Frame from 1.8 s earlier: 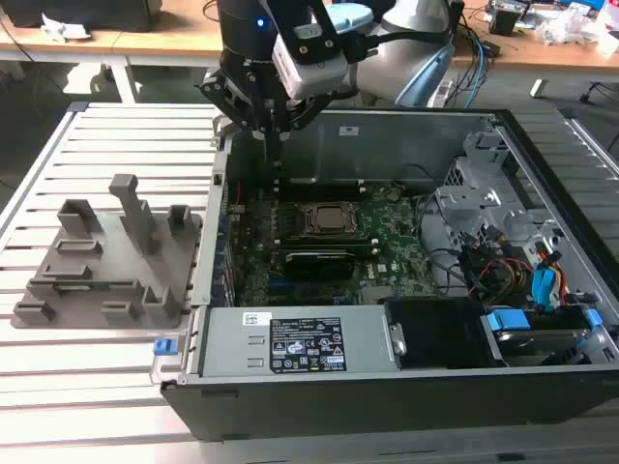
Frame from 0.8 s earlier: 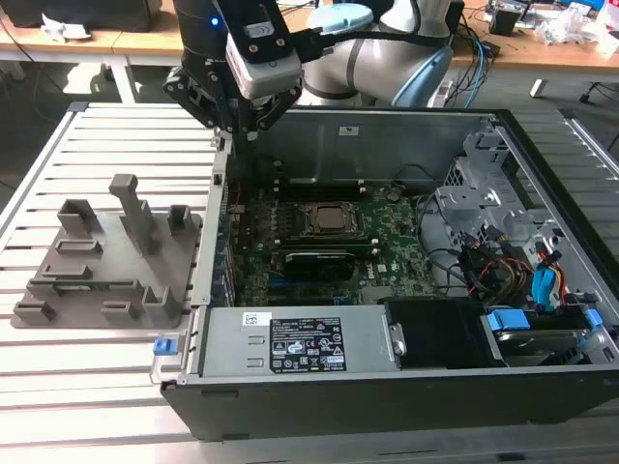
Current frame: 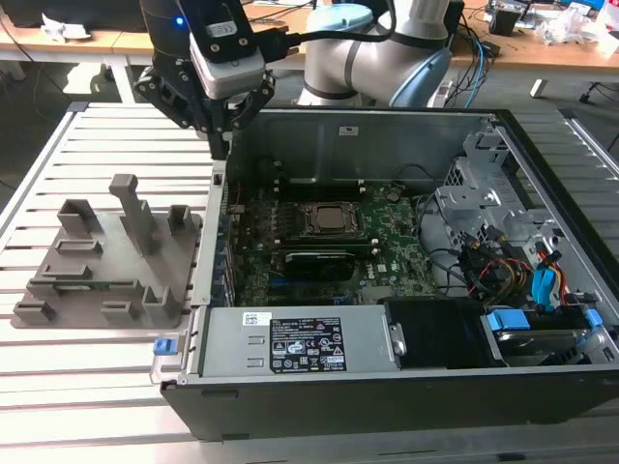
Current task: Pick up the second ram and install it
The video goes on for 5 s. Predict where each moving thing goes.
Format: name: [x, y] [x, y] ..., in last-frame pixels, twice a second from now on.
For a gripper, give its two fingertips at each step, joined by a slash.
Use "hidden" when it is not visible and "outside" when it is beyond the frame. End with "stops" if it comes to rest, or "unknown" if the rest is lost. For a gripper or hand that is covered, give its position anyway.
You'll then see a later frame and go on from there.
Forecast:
gripper: [203, 165]/[202, 165] [197, 165]/[197, 165] [193, 165]/[193, 165] [190, 165]/[189, 165] [183, 165]/[182, 165] [170, 165]/[170, 165] [156, 165]/[156, 165] [142, 165]/[142, 165] [129, 165]/[128, 165] [117, 165]/[116, 165] [104, 166]/[103, 165]

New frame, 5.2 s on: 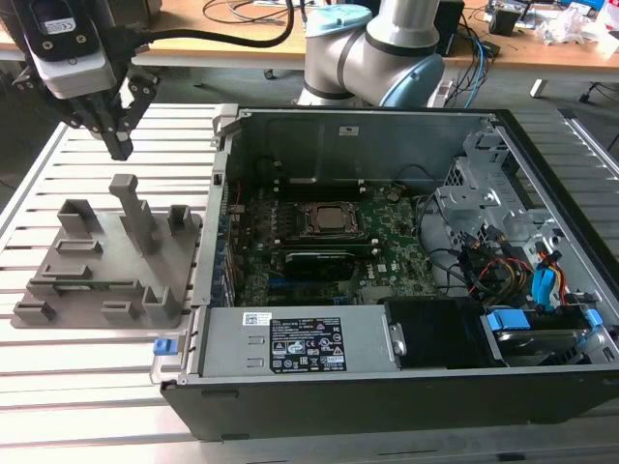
gripper: [101, 166]/[100, 165] [89, 166]/[89, 166] [79, 166]/[78, 166] [68, 166]/[67, 166] [52, 166]/[51, 166] [38, 166]/[37, 166] [26, 166]/[25, 166] [17, 169]/[16, 169] stops

